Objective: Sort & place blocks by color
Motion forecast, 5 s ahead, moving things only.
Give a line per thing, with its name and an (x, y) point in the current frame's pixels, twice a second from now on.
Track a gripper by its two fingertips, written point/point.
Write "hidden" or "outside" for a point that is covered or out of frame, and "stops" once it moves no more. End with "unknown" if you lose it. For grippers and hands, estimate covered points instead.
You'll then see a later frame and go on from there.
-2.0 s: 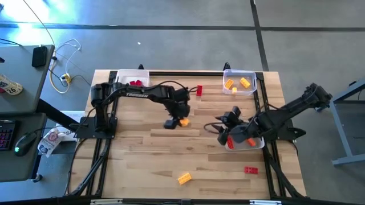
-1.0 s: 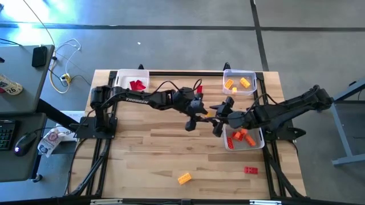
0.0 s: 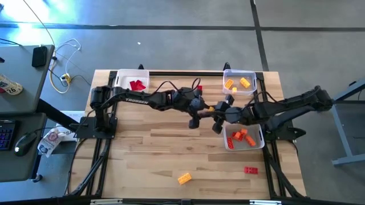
yellow block: (211, 110) hidden hidden hidden hidden hidden hidden hidden hidden hidden (245, 79)
robot's left gripper: (211, 109)/(210, 115) (199, 101)/(199, 109) (192, 107)/(192, 115) (187, 120)/(186, 128) stops
robot's right gripper: (207, 113)/(209, 109) (214, 98)/(217, 95) (229, 80)/(233, 78) (233, 83)/(236, 80) (233, 85)/(241, 80) (236, 86)/(243, 81) (232, 99)/(238, 95) (232, 98)/(238, 94) (234, 99)/(240, 95) (235, 113)/(240, 109) (237, 130)/(241, 126)

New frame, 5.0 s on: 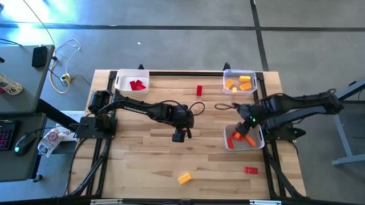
robot's left gripper: (188, 122)/(187, 130) (188, 122)/(187, 130) (188, 122)/(187, 130) (187, 122)/(187, 130) (187, 122)/(187, 130) (187, 122)/(187, 130) (188, 118)/(187, 126) (195, 116)/(193, 124) (205, 120)/(202, 128) (209, 119)/(206, 128) (209, 119)/(207, 128)
robot's right gripper: (237, 130)/(241, 126) (239, 150)/(243, 145) (243, 166)/(246, 159) (250, 173)/(252, 165) (253, 176)/(255, 168) (252, 174)/(255, 166) (252, 174)/(254, 170) (232, 168)/(234, 164) (222, 144)/(224, 140) (216, 130)/(218, 126) (209, 125)/(211, 120)

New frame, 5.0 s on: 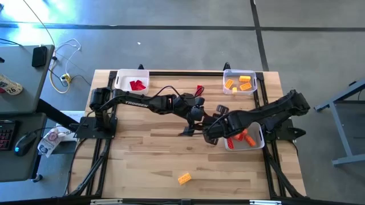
robot's left gripper: (209, 119)/(207, 128) (208, 119)/(207, 123) (203, 115)/(202, 120) (188, 104)/(187, 109) (168, 80)/(168, 84) (148, 68)/(150, 72) (139, 77)/(142, 80) (137, 79)/(140, 83) (136, 78)/(141, 83) (140, 80)/(145, 85) (142, 81)/(147, 86)
robot's right gripper: (209, 125)/(211, 120) (208, 123)/(210, 119) (206, 126)/(210, 116) (204, 125)/(208, 115) (202, 125)/(207, 115) (199, 127)/(203, 117) (192, 132)/(193, 121) (193, 152)/(190, 141) (191, 168)/(186, 158) (187, 178)/(182, 166) (186, 181)/(181, 170)

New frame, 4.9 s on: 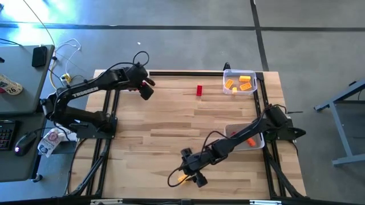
yellow block: (184, 179) (184, 179) (184, 178) (183, 176) (183, 160) (187, 128) hidden hidden hidden hidden (235, 81)
robot's left gripper: (142, 81)/(147, 86) (142, 81)/(147, 86) (142, 81)/(147, 86) (142, 81)/(147, 86) (143, 82)/(148, 88) (147, 85)/(151, 91) (152, 81)/(157, 87) (160, 75)/(165, 80) (164, 75)/(168, 80) (162, 75)/(167, 81) (152, 70)/(158, 75)
robot's right gripper: (186, 180)/(181, 169) (188, 183)/(183, 173) (188, 183)/(184, 173) (186, 181)/(184, 177) (185, 166)/(183, 162) (188, 132)/(189, 128) (203, 102)/(206, 98) (222, 82)/(225, 79) (230, 79)/(233, 77) (229, 84)/(234, 81) (226, 84)/(233, 81)

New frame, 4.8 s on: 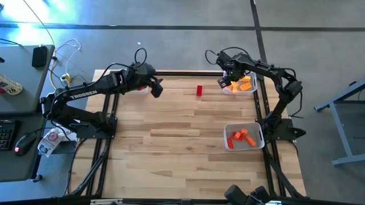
red block: (199, 91) (199, 91) (199, 91) (199, 91) (199, 91) (199, 91) (197, 92) (190, 94) (179, 104) (172, 110) (170, 110)
robot's left gripper: (157, 73)/(162, 79) (147, 66)/(153, 71) (145, 64)/(151, 68) (146, 63)/(152, 67) (146, 63)/(152, 67) (146, 63)/(152, 67) (146, 63)/(152, 68) (154, 71)/(158, 77) (158, 90)/(159, 97) (164, 104)/(163, 111) (167, 104)/(166, 112)
robot's right gripper: (230, 83)/(236, 80) (214, 79)/(221, 77) (198, 75)/(204, 74) (195, 82)/(202, 81) (195, 89)/(202, 89) (196, 92)/(202, 92) (197, 94)/(201, 94) (191, 99)/(193, 98) (180, 108)/(181, 105) (174, 114)/(174, 111) (170, 114)/(170, 111)

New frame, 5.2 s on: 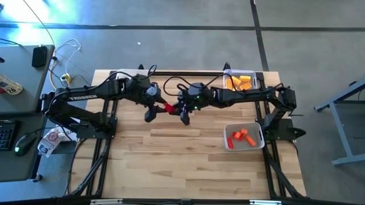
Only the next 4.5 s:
red block: (169, 108) (169, 107) (164, 100) (151, 84) (142, 75) hidden hidden hidden (136, 84) (136, 84)
robot's left gripper: (167, 103)/(167, 110) (168, 105)/(168, 109) (163, 99)/(164, 104) (143, 80)/(146, 83) (135, 74)/(139, 77) (135, 77)/(140, 81) (138, 78)/(143, 83) (152, 82)/(156, 88) (156, 103)/(158, 110) (152, 112)/(153, 119)
robot's right gripper: (170, 114)/(170, 110) (170, 114)/(170, 111) (171, 112)/(173, 104) (173, 113)/(176, 105) (173, 113)/(176, 105) (175, 114)/(177, 106) (177, 116)/(179, 109) (184, 111)/(186, 103) (200, 99)/(204, 91) (210, 98)/(215, 90)

